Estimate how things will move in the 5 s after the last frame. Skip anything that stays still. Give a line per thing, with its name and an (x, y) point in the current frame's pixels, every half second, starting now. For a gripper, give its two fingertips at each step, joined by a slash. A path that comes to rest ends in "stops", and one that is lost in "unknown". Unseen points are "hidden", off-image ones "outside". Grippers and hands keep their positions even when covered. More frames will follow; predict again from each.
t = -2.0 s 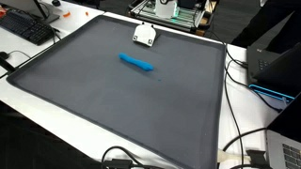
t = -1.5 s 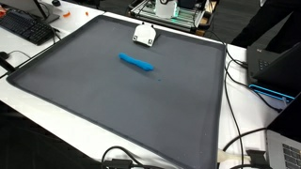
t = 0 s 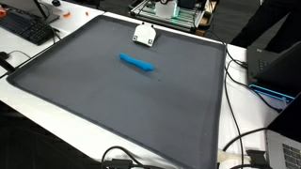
white dough scraper: (144, 35) (144, 35) (144, 35) (144, 35) (144, 35) (144, 35) (144, 35) (143, 35) (142, 35) (140, 31) (144, 21)
gripper: outside/(157, 4) (153, 8)/(154, 16) (150, 18)/(150, 27) (150, 23)/(149, 33) (149, 27)/(147, 36) (147, 29)/(144, 38) (146, 32)/(142, 40) (146, 37)/(143, 42) (144, 40)/(144, 41) (143, 39)/(143, 39) (146, 25)/(146, 26)

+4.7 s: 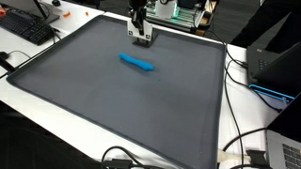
white dough scraper: (140, 29) (147, 14) (150, 25) (152, 39) (151, 45) (150, 50) (148, 57) (145, 62) (143, 65) (142, 67) (142, 68)
gripper: (142, 34)/(142, 35) (150, 20)/(150, 21) (154, 27)/(154, 27) (155, 40)/(156, 41) (153, 47)/(154, 47) (152, 48)/(153, 49) (150, 56)/(151, 57) (147, 61)/(148, 61) (147, 64)/(147, 64) (146, 66)/(147, 66) (147, 66)/(147, 66)

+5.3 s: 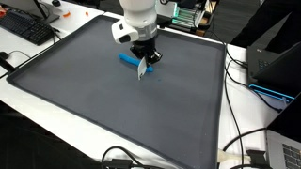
white dough scraper: (142, 68) (144, 66) (149, 64) (154, 63) (151, 58) (142, 53) (139, 53) (138, 57) (138, 59) (138, 61) (139, 62)
gripper: (147, 66)/(147, 66) (149, 64)/(150, 64) (152, 62)/(153, 62) (157, 60)/(158, 61) (154, 57)/(155, 57) (144, 52)/(145, 52) (141, 52)/(142, 52) (142, 56)/(142, 56) (142, 58)/(142, 58) (142, 59)/(143, 59) (143, 61)/(143, 61)

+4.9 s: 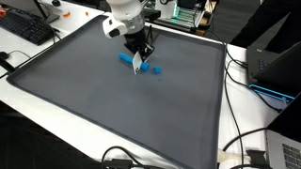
white dough scraper: (139, 62) (141, 62) (142, 63) (139, 62) (135, 59) (130, 57) (130, 58) (131, 59) stops
gripper: (143, 61)/(143, 61) (144, 61)/(145, 61) (146, 61)/(147, 61) (143, 59)/(144, 59) (136, 56)/(136, 56) (133, 56)/(134, 56) (134, 57)/(135, 57) (135, 58)/(136, 58) stops

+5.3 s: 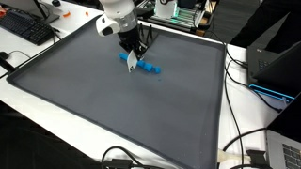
white dough scraper: (133, 61) (134, 60) (131, 57) (126, 52) (124, 52) (125, 53) (126, 55) stops
gripper: (138, 59)/(138, 59) (139, 59)/(140, 59) (136, 56)/(137, 56) (129, 52)/(130, 52) (128, 52)/(129, 52) (129, 53)/(130, 53) (130, 54)/(131, 54) (131, 54)/(131, 54) stops

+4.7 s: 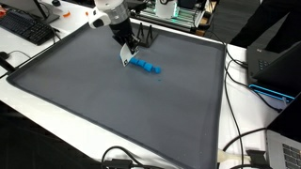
white dough scraper: (128, 54) (129, 53) (130, 52) (133, 48) (132, 45) (131, 41) (133, 35) (135, 33) (138, 32) stops
gripper: (132, 53)/(133, 53) (133, 52)/(133, 52) (134, 51)/(135, 51) (136, 47)/(137, 47) (137, 47)/(138, 47) (135, 42)/(135, 42) (138, 37)/(138, 37) (139, 36)/(139, 37) (142, 36)/(142, 37) (143, 38)/(143, 38) (142, 39)/(142, 39)

